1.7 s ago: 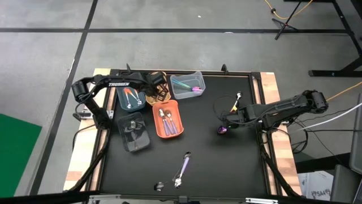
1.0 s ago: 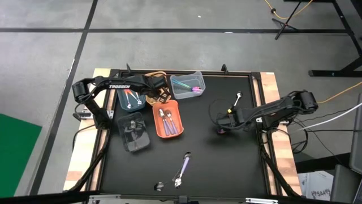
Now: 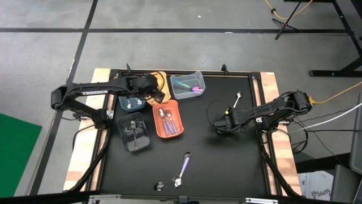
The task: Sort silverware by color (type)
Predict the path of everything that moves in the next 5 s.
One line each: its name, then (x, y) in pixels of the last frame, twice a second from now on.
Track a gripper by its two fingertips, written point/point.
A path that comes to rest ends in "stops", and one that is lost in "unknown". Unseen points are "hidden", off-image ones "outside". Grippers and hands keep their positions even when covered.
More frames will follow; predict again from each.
iridescent spoon with teal handle: hidden hidden hidden (224, 116) (217, 106) (204, 92) (194, 82) (188, 80) (186, 84) stops
orange-handled spoon: (236, 103) (236, 103) (234, 102) (231, 100) stops
robot's right gripper: (226, 123)/(229, 124) (226, 124)/(229, 125) (227, 124)/(227, 124) (226, 121)/(226, 121) (219, 114)/(219, 114) (207, 94)/(207, 94) (193, 82)/(193, 82) (189, 80)/(189, 80) (188, 84)/(188, 84) stops

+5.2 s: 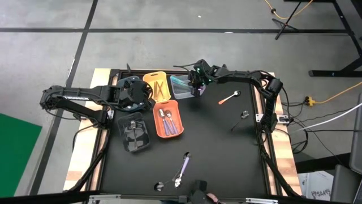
robot's right gripper: (188, 84)/(189, 84) (187, 85)/(188, 81) (188, 82)/(188, 78) (202, 83)/(203, 79) (217, 96)/(218, 93) (226, 97)/(227, 94) (232, 99)/(232, 95) (232, 98)/(232, 94) (231, 98)/(231, 94) (229, 95)/(229, 91) (229, 96)/(229, 92)

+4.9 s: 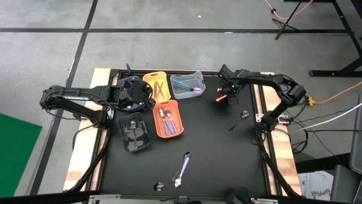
orange-handled spoon: (228, 95) (228, 95) (226, 88) (219, 79) (199, 88) (190, 107) (187, 114) (185, 117) stops
robot's left gripper: (151, 88)/(153, 89) (151, 88)/(153, 89) (151, 88)/(153, 89) (152, 88)/(153, 89) (160, 87)/(162, 88) (182, 102)/(183, 104) (187, 112)/(187, 115) (187, 115)/(187, 117) (188, 119)/(188, 121) (189, 118)/(188, 118) (188, 118)/(188, 118)
robot's right gripper: (229, 95)/(228, 92) (230, 95)/(229, 94) (230, 93)/(230, 93) (223, 80)/(223, 80) (198, 90)/(198, 90) (190, 109)/(190, 109) (188, 119)/(188, 119) stops

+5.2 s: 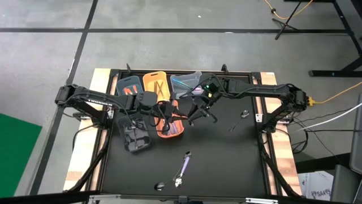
orange-handled spoon: (184, 118) (178, 114) (147, 99) (135, 92) (135, 94) stops
robot's left gripper: (188, 118)/(188, 118) (182, 113)/(182, 113) (150, 84)/(150, 84) (131, 78)/(131, 78) (130, 91)/(130, 91) (129, 92)/(129, 92) (128, 92)/(129, 92) (127, 92)/(130, 92) (128, 92)/(131, 92) (140, 83)/(142, 84) (142, 85)/(145, 86)
robot's right gripper: (189, 121)/(187, 119) (190, 110)/(188, 105) (203, 99)/(203, 94) (201, 100)/(200, 95) (200, 100)/(200, 96) (200, 100)/(200, 96) (200, 100)/(200, 96) (201, 100)/(200, 96) (207, 104)/(207, 100) (218, 115)/(220, 112) (237, 121)/(237, 117)

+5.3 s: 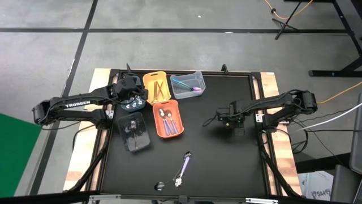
black spoon: hidden hidden hidden (239, 121) (239, 121) (227, 119) (209, 114) (194, 109) stops
robot's left gripper: (143, 86)/(145, 87) (143, 86)/(145, 87) (143, 86)/(145, 87) (143, 86)/(145, 87) (143, 86)/(145, 87) (143, 86)/(146, 87) (145, 86)/(148, 87) (153, 88)/(155, 89) (161, 103)/(162, 104) (165, 109)/(166, 109) (178, 114)/(179, 114)
robot's right gripper: (237, 124)/(237, 120) (239, 122)/(238, 118) (245, 122)/(243, 119) (240, 122)/(239, 119) (240, 122)/(240, 121) (229, 122)/(229, 122) (202, 117)/(202, 117) (191, 110)/(191, 110) (190, 111)/(190, 111) (192, 107)/(192, 107) (195, 110)/(195, 110)

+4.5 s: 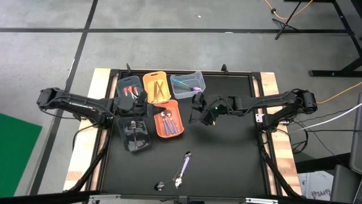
black spoon: (193, 109) (195, 111) (197, 112) (197, 116) (195, 114) (195, 114) (195, 113) (194, 113) (194, 113) (194, 111) (188, 101)
robot's left gripper: (165, 109)/(166, 109) (178, 114)/(179, 114) (191, 118)/(192, 119) (194, 120)/(195, 120) (193, 120)/(194, 120) (193, 120)/(194, 120) (193, 121)/(194, 120) (193, 121)/(193, 121) (193, 120)/(193, 120) (193, 118)/(193, 118) (189, 109)/(189, 109)
robot's right gripper: (192, 107)/(192, 107) (195, 110)/(195, 110) (196, 111)/(196, 111) (196, 114)/(196, 114) (195, 112)/(195, 112) (194, 112)/(194, 112) (194, 112)/(194, 112) (194, 112)/(194, 112) (194, 112)/(194, 112) (195, 112)/(193, 109) (198, 102)/(197, 100)

